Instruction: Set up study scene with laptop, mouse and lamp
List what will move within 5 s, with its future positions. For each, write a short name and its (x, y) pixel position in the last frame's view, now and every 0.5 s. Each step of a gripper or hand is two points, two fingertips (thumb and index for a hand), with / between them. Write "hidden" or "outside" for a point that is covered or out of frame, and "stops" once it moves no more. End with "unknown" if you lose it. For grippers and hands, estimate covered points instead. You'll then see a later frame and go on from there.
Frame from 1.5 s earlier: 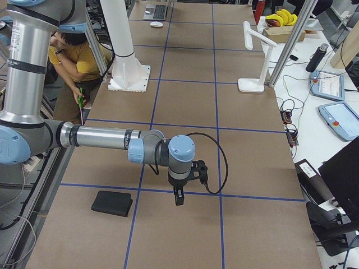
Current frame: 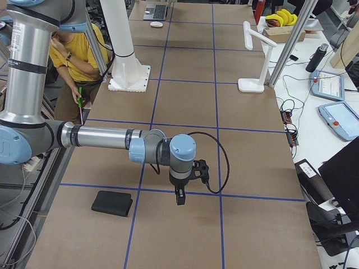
grey laptop: (159, 10) (159, 10) (159, 10) (159, 10) (161, 9) (169, 8) (177, 7) (185, 9) (195, 14) (205, 19) (203, 35)
human hand on the left: (80, 97)/(77, 104) (68, 53)/(65, 51) (63, 37)/(60, 35) (64, 35)/(60, 32) (65, 35)/(61, 33) (66, 38)/(61, 36) (67, 41)/(61, 39) (68, 41)/(61, 39) (67, 40)/(60, 38) stops
human hand on the right: (55, 40)/(52, 37) (77, 95)/(76, 99) (82, 99)/(81, 105) stops
robot's left gripper: outside outside outside outside outside outside outside outside outside outside (216, 6)/(217, 6)

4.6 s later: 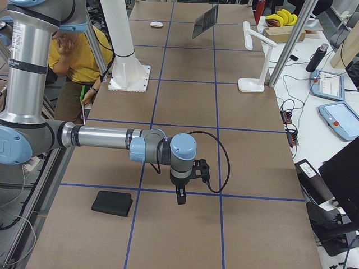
grey laptop: (206, 20) (203, 37) (200, 50) (201, 58) (205, 62) stops
human hand on the left: (67, 39)/(59, 36) (67, 39)/(59, 36) (67, 39)/(59, 36) (68, 40)/(60, 37) (68, 40)/(60, 37) (69, 57)/(63, 58) (69, 81)/(66, 85) (63, 96)/(59, 100) (58, 112)/(53, 115) (58, 116)/(53, 119) (59, 115)/(55, 119)
robot's left gripper: outside (216, 9)/(217, 9) (211, 29)/(212, 29) (218, 40)/(218, 40) (221, 48)/(222, 48) (219, 49)/(223, 49) (217, 42)/(230, 42) (215, 27)/(228, 27) (212, 13)/(221, 13) (210, 6)/(214, 8) outside/(211, 2)
robot's right gripper: (177, 181)/(180, 201) (177, 181)/(180, 201) (177, 182)/(180, 201) (177, 182)/(180, 201) (177, 182)/(180, 201) (177, 181)/(179, 201) (178, 181)/(181, 201) (183, 179)/(188, 198) (182, 180)/(187, 200) (179, 192)/(181, 213) (171, 203)/(170, 225)

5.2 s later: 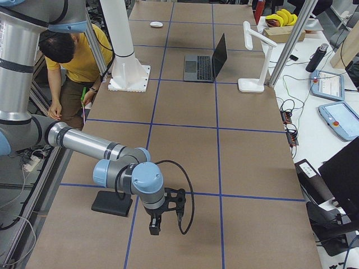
human hand on the left: (59, 115)/(56, 119) (59, 115)/(56, 119) (59, 115)/(56, 119) (59, 114)/(56, 118) (59, 114)/(56, 118) (58, 110)/(55, 114) (57, 90)/(51, 91) (56, 70)/(48, 68) (55, 59)/(46, 56) (56, 67)/(48, 65) (59, 88)/(53, 89)
human hand on the right: (83, 100)/(82, 106) (79, 97)/(82, 105) stops
robot's left gripper: outside/(209, 1) outside/(204, 1) outside/(201, 1) outside/(199, 1) stops
robot's right gripper: (161, 206)/(158, 229) (149, 206)/(138, 227) (155, 206)/(137, 219) (150, 206)/(130, 212) (146, 207)/(125, 208) (137, 210)/(117, 209) (129, 211)/(113, 208) (130, 210)/(113, 208) (128, 214)/(111, 212) (126, 214)/(110, 212) (124, 214)/(108, 213)

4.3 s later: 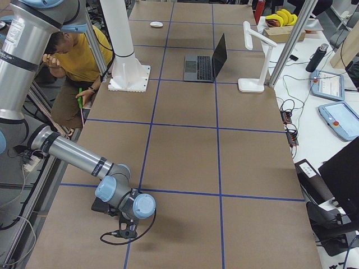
black mouse pad: (112, 203) (111, 202) (110, 202) (110, 201) (119, 195) (139, 183) (158, 170) (173, 148) (186, 123) (200, 99) (197, 94)
human hand on the left: (54, 58)/(46, 55) (58, 79)/(51, 79) (61, 100)/(56, 104) (55, 110)/(56, 115) (50, 111)/(54, 116) (51, 110)/(55, 115) stops
robot's right gripper: (126, 214)/(110, 213) (125, 214)/(109, 212) (123, 214)/(109, 213) (123, 211)/(115, 212) (125, 207)/(125, 207) (134, 197)/(134, 197) (157, 171)/(157, 171) (186, 144)/(186, 144) (205, 113)/(205, 113) (202, 88)/(202, 88) (186, 79)/(186, 79)

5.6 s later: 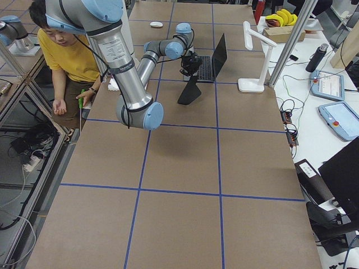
black mouse pad: (190, 92) (197, 93) (202, 94) stops
human hand on the left: (54, 109)/(57, 114) (60, 108)/(59, 112) (60, 91)/(55, 94) (47, 52)/(42, 50) (42, 32)/(35, 28) (42, 32)/(35, 29) (42, 32)/(35, 29) (42, 32)/(35, 30) outside outside outside
robot's left gripper: outside/(196, 2) outside/(196, 2) outside/(196, 2) outside/(196, 2) outside/(197, 2) outside/(198, 1) outside outside outside/(191, 0) (181, 6)/(179, 10) (171, 8)/(170, 12)
robot's right gripper: (192, 80)/(192, 80) (207, 83)/(207, 83) (213, 86)/(213, 86) (214, 87)/(213, 87) (217, 82)/(210, 86) (218, 82)/(208, 90) (217, 91)/(210, 100) (214, 108)/(211, 120) (206, 132)/(206, 146) (192, 153)/(193, 170) (170, 172)/(170, 191)

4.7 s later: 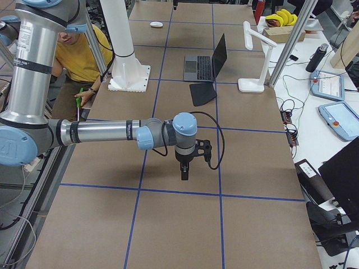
human hand on the left: outside outside (48, 38)/(42, 36) (48, 55)/(43, 55) (48, 76)/(43, 77) (54, 94)/(48, 96) (62, 111)/(56, 115) (64, 114)/(58, 118) stops
robot's left gripper: (176, 7)/(175, 11) (169, 8)/(167, 12) (167, 12)/(165, 16) (163, 18)/(161, 24) (160, 20)/(158, 25) (159, 21)/(157, 26) (158, 22)/(156, 27) (157, 23)/(154, 28) (156, 24)/(155, 28) (155, 24)/(153, 26) (157, 27)/(156, 29)
robot's right gripper: (185, 161)/(185, 178) (161, 178)/(161, 198) (152, 177)/(150, 197) stops

